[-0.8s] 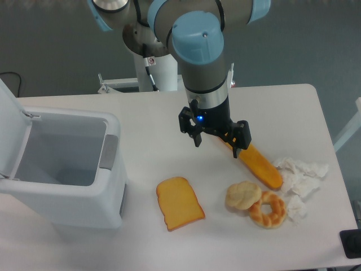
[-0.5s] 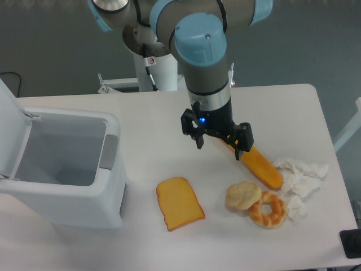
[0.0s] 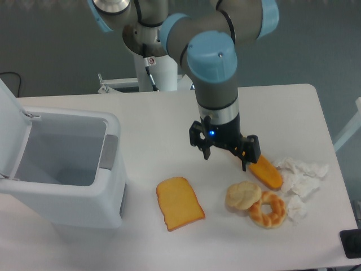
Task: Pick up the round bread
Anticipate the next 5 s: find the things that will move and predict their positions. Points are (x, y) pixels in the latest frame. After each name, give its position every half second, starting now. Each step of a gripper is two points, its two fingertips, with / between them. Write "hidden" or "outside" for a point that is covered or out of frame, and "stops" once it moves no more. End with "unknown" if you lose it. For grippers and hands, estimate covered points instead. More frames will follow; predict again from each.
gripper: (244, 164)/(209, 153) (249, 180)/(215, 170) (274, 174)/(238, 167) (283, 177)/(248, 170) (280, 182)/(246, 174) (281, 190)/(247, 183) (283, 194)/(249, 186) (280, 200)/(246, 192) (259, 200)/(228, 187) (270, 179)/(237, 178) (264, 177)/(233, 180)

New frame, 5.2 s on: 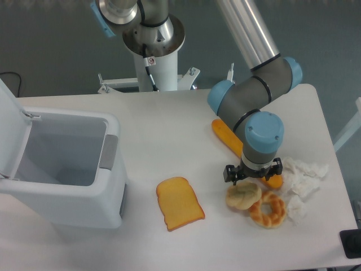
round pale bread roll: (243, 195) (243, 195) (244, 196) (244, 195) (244, 195) (237, 196) (231, 195) (222, 193) (208, 188) (207, 170) (214, 150)
gripper: (266, 178)/(235, 182) (262, 185)/(233, 193) (267, 191)/(239, 199) (266, 192)/(238, 200) (263, 193)/(238, 199) (253, 195)/(243, 197) (238, 194)/(238, 194) (233, 191)/(233, 191) (219, 183)/(219, 183) (209, 169)/(209, 169) (224, 144)/(224, 144)

